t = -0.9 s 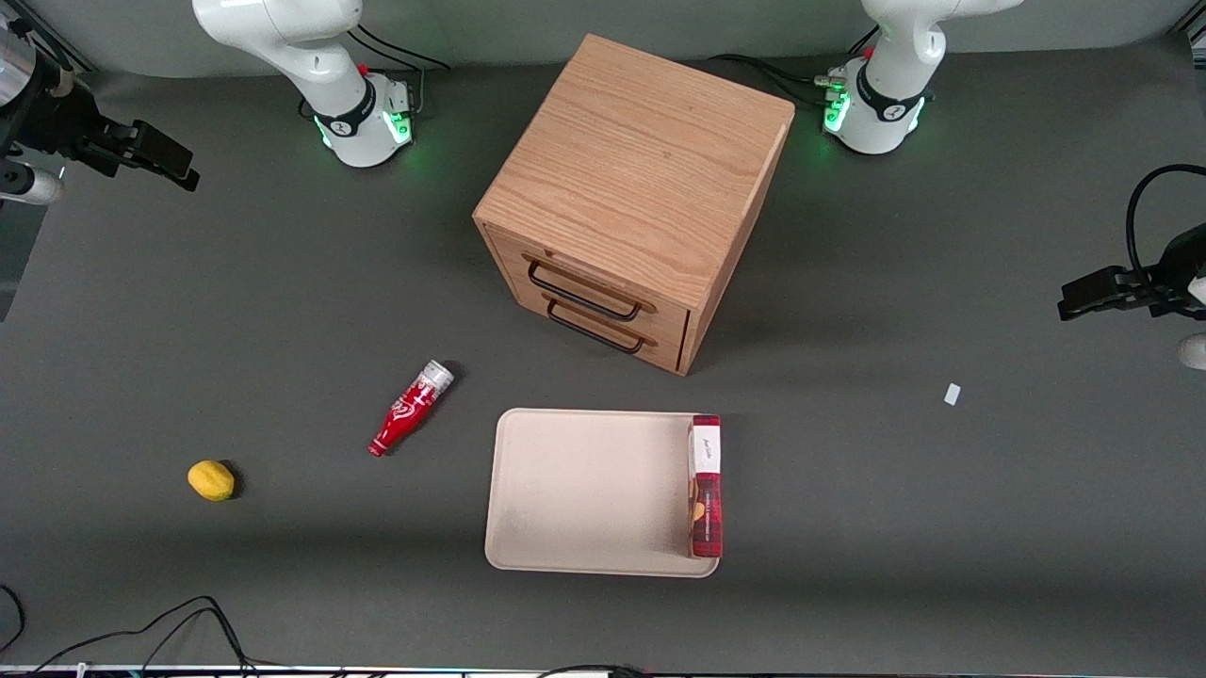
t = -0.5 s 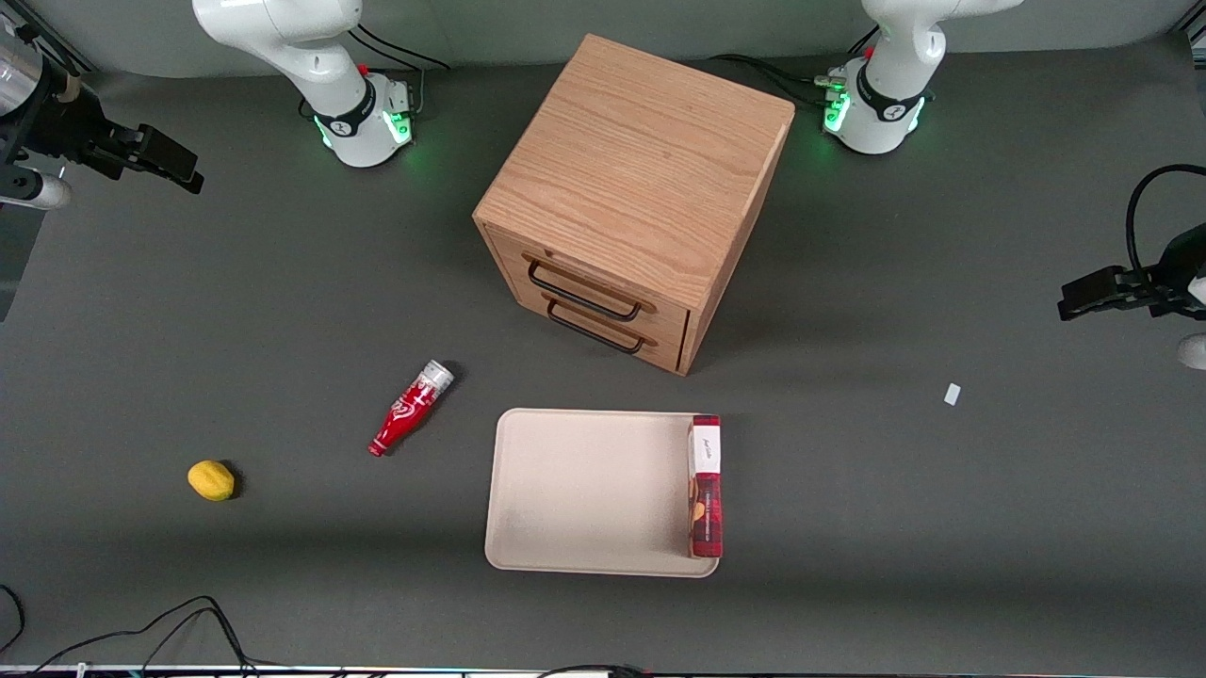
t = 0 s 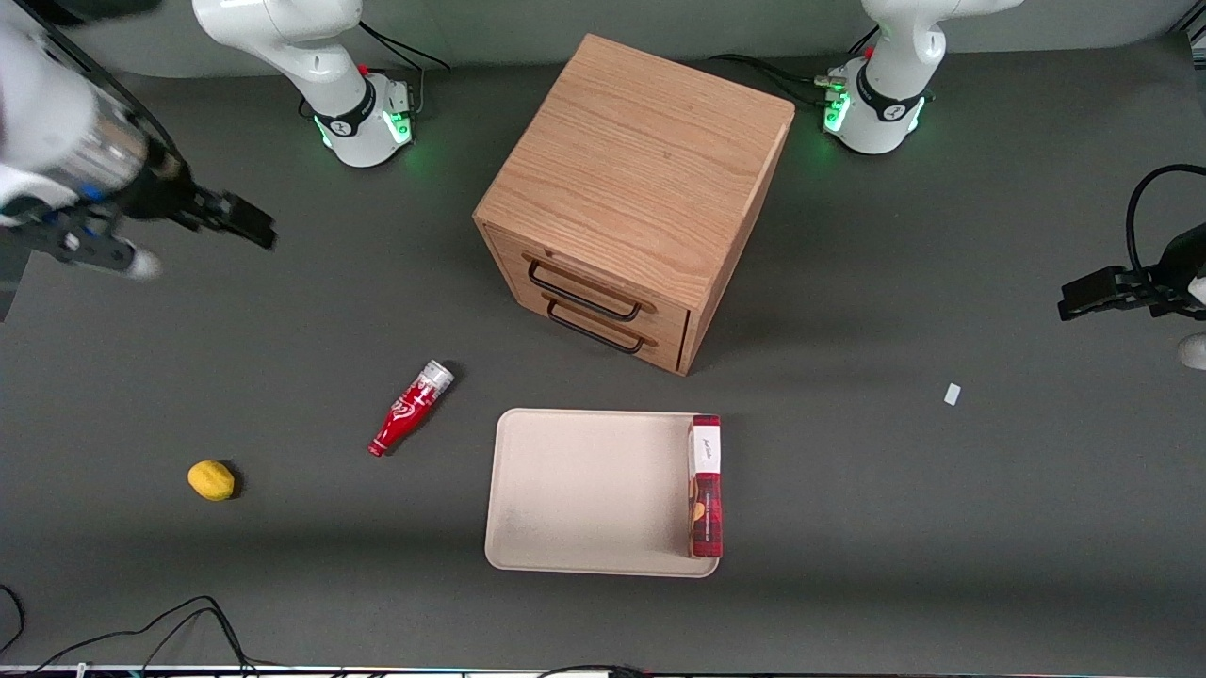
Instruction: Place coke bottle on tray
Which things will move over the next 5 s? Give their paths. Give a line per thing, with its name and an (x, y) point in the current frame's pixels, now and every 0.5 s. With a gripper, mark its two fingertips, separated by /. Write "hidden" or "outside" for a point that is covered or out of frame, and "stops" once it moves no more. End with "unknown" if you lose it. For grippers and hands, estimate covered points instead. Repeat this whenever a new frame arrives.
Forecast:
red coke bottle: (413, 405) (413, 405) (413, 405) (413, 405) (393, 407) (356, 410) (398, 439) (461, 472) (499, 488) (528, 497) (536, 497)
gripper: (202, 223)/(268, 240) (333, 332)/(380, 366) (400, 373)/(438, 407) (400, 387)/(434, 418) (408, 403)/(427, 420) (363, 406)/(389, 421) (346, 423)/(382, 427) (476, 488)/(506, 488) (515, 496)/(540, 499) (517, 494)/(546, 499) (512, 492)/(556, 498)

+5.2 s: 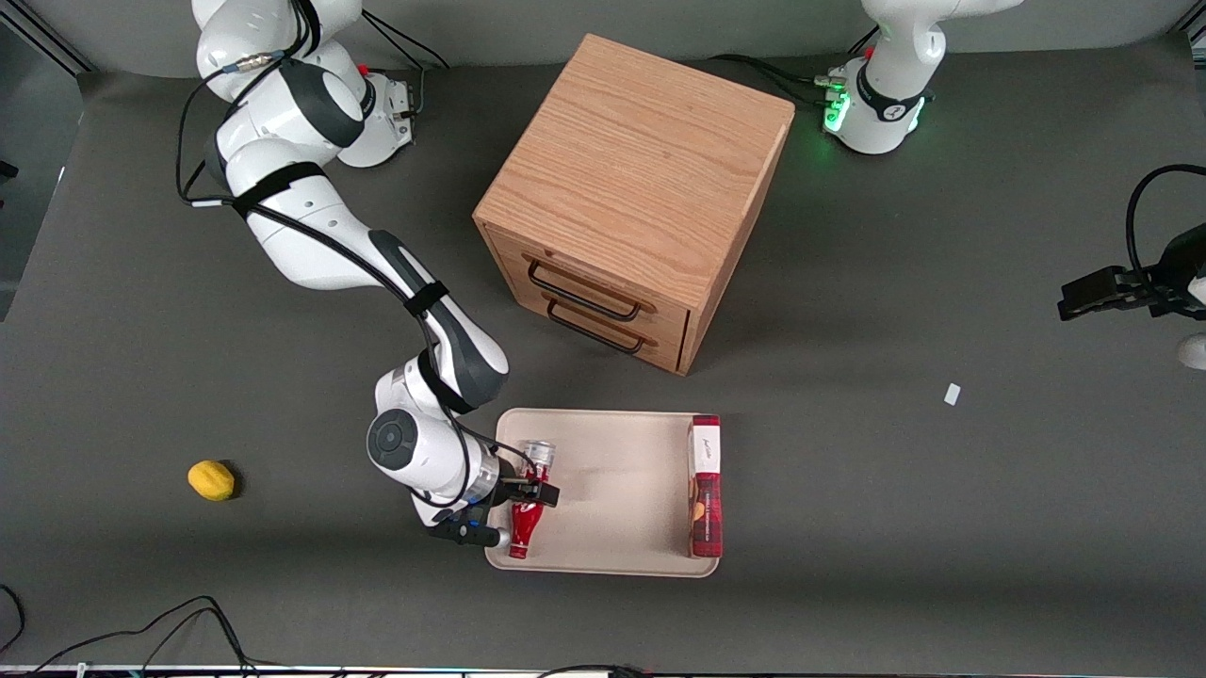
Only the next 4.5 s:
gripper: (511, 496)/(555, 502) (465, 488)/(521, 492) (243, 334)/(315, 346) (126, 208)/(196, 223) (153, 195)/(219, 207) (158, 197)/(225, 209) (199, 249)/(269, 256) (353, 351)/(415, 363) (347, 355)/(408, 369) (336, 350)/(398, 364)

